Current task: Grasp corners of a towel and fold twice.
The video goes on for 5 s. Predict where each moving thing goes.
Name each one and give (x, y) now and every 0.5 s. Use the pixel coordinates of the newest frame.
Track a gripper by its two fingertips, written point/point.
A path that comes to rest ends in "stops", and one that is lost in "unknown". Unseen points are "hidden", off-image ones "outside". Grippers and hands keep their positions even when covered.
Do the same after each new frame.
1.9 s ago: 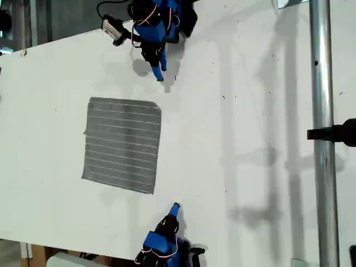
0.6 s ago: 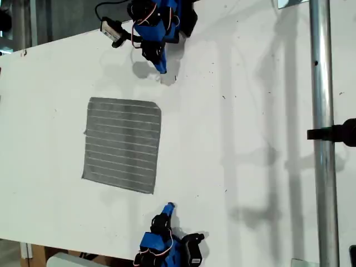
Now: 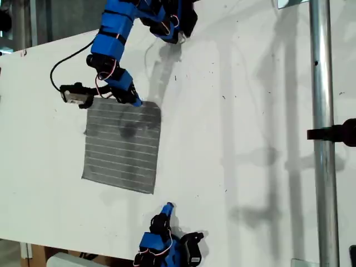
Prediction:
gray striped towel: (122, 144) (122, 144) (122, 144) (121, 144) (121, 144) (121, 144) (121, 144) (121, 144) (124, 144) (153, 145) (150, 143)
robot's left gripper: (171, 202)/(171, 202) (171, 202)/(171, 202) (171, 202)/(171, 202) (170, 202)/(170, 202) (148, 204)/(148, 205) (130, 190)/(126, 198) (140, 184)/(134, 193) (148, 183)/(144, 190) (149, 178)/(149, 179) (175, 192)/(174, 192) (146, 184)/(146, 185)
robot's right gripper: (136, 100)/(136, 100) (141, 102)/(150, 117) (144, 100)/(151, 113) (147, 104)/(147, 104) (147, 105)/(147, 105) (147, 105)/(147, 105) (147, 105)/(148, 106) (148, 105)/(148, 106) (152, 102)/(152, 102) (179, 102)/(179, 102) (148, 99)/(148, 99)

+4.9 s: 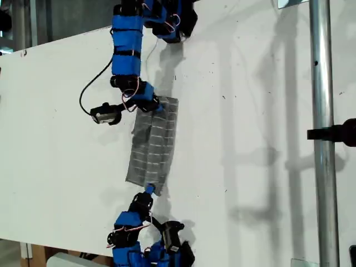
gray striped towel: (152, 144) (131, 135) (132, 137) (133, 139) (134, 139) (135, 140) (135, 140) (133, 144) (141, 126) (148, 114) (142, 128)
robot's left gripper: (153, 186)/(153, 186) (118, 174)/(117, 174) (136, 178)/(136, 178) (133, 176)/(133, 176) (132, 186)/(130, 195) (158, 198)/(158, 198) (179, 199)/(179, 199) stops
robot's right gripper: (156, 99)/(156, 100) (115, 92)/(115, 92) (144, 95)/(144, 95) (145, 96)/(145, 96) (141, 77)/(143, 92) (160, 67)/(155, 84) (152, 77)/(143, 93) (144, 102)/(137, 117) (148, 90)/(148, 90) (154, 74)/(154, 74) (127, 113)/(127, 113)

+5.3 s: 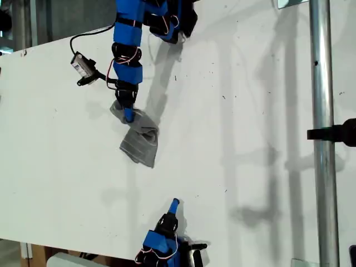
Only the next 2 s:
gray striped towel: (139, 135) (138, 140) (141, 142) stops
robot's right gripper: (128, 117)/(128, 118) (99, 141)/(96, 143) (110, 123)/(109, 125) (161, 70)/(161, 70) (167, 66)/(166, 71)

